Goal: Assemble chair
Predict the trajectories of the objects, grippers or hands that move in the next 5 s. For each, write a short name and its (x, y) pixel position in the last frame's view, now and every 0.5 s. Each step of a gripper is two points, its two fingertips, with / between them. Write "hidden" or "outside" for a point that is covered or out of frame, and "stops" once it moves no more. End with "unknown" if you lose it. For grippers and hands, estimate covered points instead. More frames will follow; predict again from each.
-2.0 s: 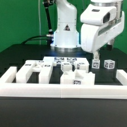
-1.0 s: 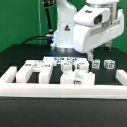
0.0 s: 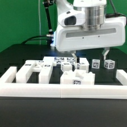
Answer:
white chair seat: (78, 78) (78, 78) (78, 78) (78, 78) (78, 78) (78, 79) (78, 79) (93, 80) (102, 81) (105, 81) (107, 81)
gripper: (79, 62)/(100, 60) (81, 64)/(102, 66) (80, 66)/(101, 66) (80, 76)/(101, 77) (87, 78)/(94, 79) (90, 79)/(91, 79) (91, 78)/(92, 79) (109, 79)/(110, 79) (117, 81)/(118, 81) (120, 80)/(121, 80) (113, 80)/(122, 80)

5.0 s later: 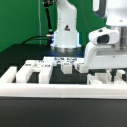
gripper: (113, 80)/(122, 80) (102, 68)/(123, 67) (92, 60)/(113, 59) (90, 62)/(109, 59) (89, 63)/(107, 60) (81, 58)/(98, 56) (78, 58)/(96, 56) (73, 58)/(90, 56) (70, 61)/(87, 59) (72, 62)/(89, 60) (76, 64)/(92, 62)

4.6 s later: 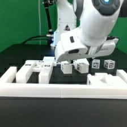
white chair leg with tags: (81, 67) (81, 67) (81, 67) (82, 67) (83, 66) (85, 64) (89, 62) (95, 63) (97, 60) (101, 55) (106, 54)
gripper: (72, 62)/(89, 60) (76, 65)/(93, 62) (78, 69)/(94, 67) (80, 70)/(91, 68) (82, 70)/(89, 68) (85, 64)/(92, 63) (85, 62)/(93, 61) (91, 60)/(99, 59) (94, 54)/(102, 54) (94, 50)/(102, 50) (102, 46)/(111, 45)

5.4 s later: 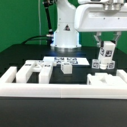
white chair leg with tags: (107, 54) (120, 59) (123, 62) (124, 66) (123, 68) (123, 70) (123, 71) stops
gripper: (103, 46)/(111, 46) (115, 50)/(124, 50) (118, 53)/outside (119, 57)/outside (118, 58)/outside (118, 61)/(126, 60) (118, 63)/outside (118, 64)/(126, 63) (113, 65)/outside (112, 65)/outside (114, 60)/outside

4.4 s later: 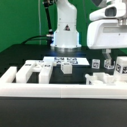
white chair seat: (106, 81) (106, 81) (106, 81) (106, 81) (108, 81) (110, 81) stops
white chair leg with tags: (123, 71) (123, 71) (122, 71) (122, 71) (124, 72) (126, 72) stops
gripper: (112, 65)/outside (114, 60)/outside (113, 62)/outside (118, 62)/(126, 61) (119, 62)/outside (121, 63)/outside (121, 63)/outside (118, 62)/outside (117, 63)/outside (119, 64)/outside (117, 65)/outside

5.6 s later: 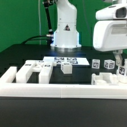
gripper: (122, 64)/outside (120, 64)/outside (120, 64)/outside (122, 64)/outside (117, 64)/outside (116, 66)/outside (118, 66)/outside (120, 67)/outside (122, 66)/outside (121, 66)/outside (121, 66)/outside

